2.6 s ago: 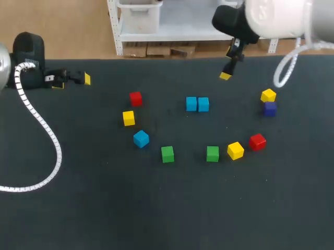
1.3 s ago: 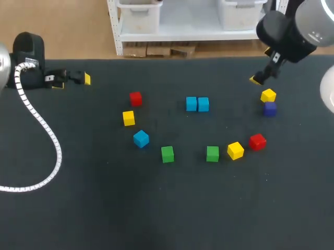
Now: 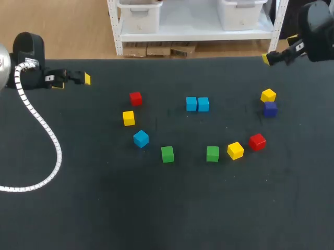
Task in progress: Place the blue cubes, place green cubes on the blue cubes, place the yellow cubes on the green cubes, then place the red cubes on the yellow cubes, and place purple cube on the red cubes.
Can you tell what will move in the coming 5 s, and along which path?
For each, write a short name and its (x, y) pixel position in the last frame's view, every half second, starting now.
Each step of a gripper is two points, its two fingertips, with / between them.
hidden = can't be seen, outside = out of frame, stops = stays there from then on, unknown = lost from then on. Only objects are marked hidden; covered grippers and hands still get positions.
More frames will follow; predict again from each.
left gripper: (89, 80)/(63, 85) (89, 80)/(63, 85) (89, 80)/(63, 85) (89, 80)/(63, 85) (88, 78)/(63, 82) (89, 74)/(63, 70) (98, 82)/(66, 65) (117, 97)/(84, 81) (135, 112)/(102, 97) (144, 132)/(117, 115) (149, 140)/(124, 122)
right gripper: (265, 59)/(289, 42) (270, 36)/(297, 24) (283, 22)/(309, 17) (294, 18)/(318, 15) stops

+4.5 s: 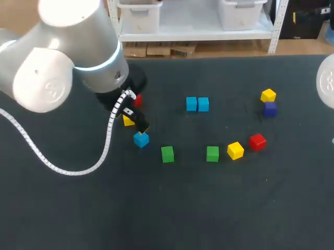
light blue cube: (141, 139) (141, 139) (141, 139) (141, 140) (141, 139) (135, 116) (135, 99) (140, 84) (149, 81) (153, 83) (158, 85)
left gripper: (144, 132)/(117, 115) (149, 140)/(124, 122) (149, 143)/(127, 127) (146, 144)/(133, 134) (144, 141)/(134, 135) (135, 120)/(130, 112) (133, 104)/(131, 95) (138, 88)/(137, 79) (145, 84)/(145, 74) (150, 85)/(150, 75) (155, 86)/(155, 76)

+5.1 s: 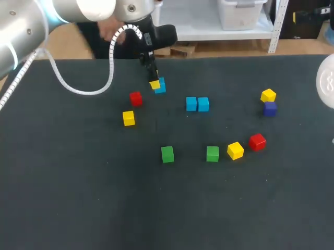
light blue cube: (159, 85) (164, 90) (168, 95) (173, 100) (176, 102) (177, 104) (178, 105) (179, 105) (179, 105) (178, 104) (177, 102)
left gripper: (156, 86)/(156, 76) (160, 91)/(160, 81) (165, 96)/(165, 86) (169, 100)/(170, 91) (173, 102)/(173, 94) (174, 105)/(175, 96) (176, 105)/(176, 97) (177, 106)/(177, 98) (177, 106)/(177, 97) (176, 105)/(176, 96) (174, 104)/(174, 95)

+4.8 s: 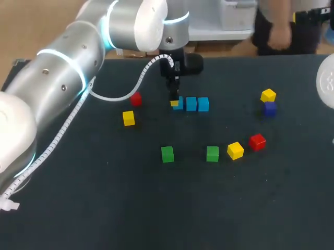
left gripper: (174, 104)/(175, 96) (173, 103)/(174, 94) (175, 103)/(176, 94) (176, 104)/(177, 95) (176, 104)/(177, 96) (176, 105)/(177, 96) (174, 108)/(174, 94) (170, 109)/(170, 91) (166, 109)/(166, 91) (164, 111)/(163, 93) (161, 114)/(160, 96)

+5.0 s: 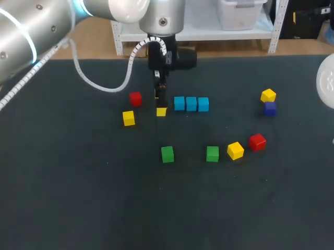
green cube: (168, 155) (168, 155) (168, 155) (168, 155) (168, 155) (168, 155) (168, 151) (171, 135) (177, 115) (182, 103) (183, 96)
left gripper: (161, 113)/(160, 96) (161, 128)/(162, 109) (163, 147)/(165, 126) (167, 161)/(167, 140) (167, 166)/(166, 146) (167, 163)/(166, 148) (166, 154)/(167, 145) (169, 138)/(170, 128) (174, 117)/(176, 108) (181, 105)/(181, 96) (182, 98)/(182, 89)

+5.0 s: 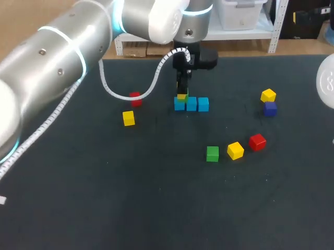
left gripper: (182, 97)/(182, 89) (181, 98)/(181, 89) (181, 98)/(181, 89) (181, 98)/(181, 89) (182, 98)/(181, 89) (182, 98)/(182, 90) (182, 100)/(182, 88) (182, 102)/(181, 85) (176, 98)/(175, 79) (165, 93)/(163, 76) (152, 95)/(146, 78)

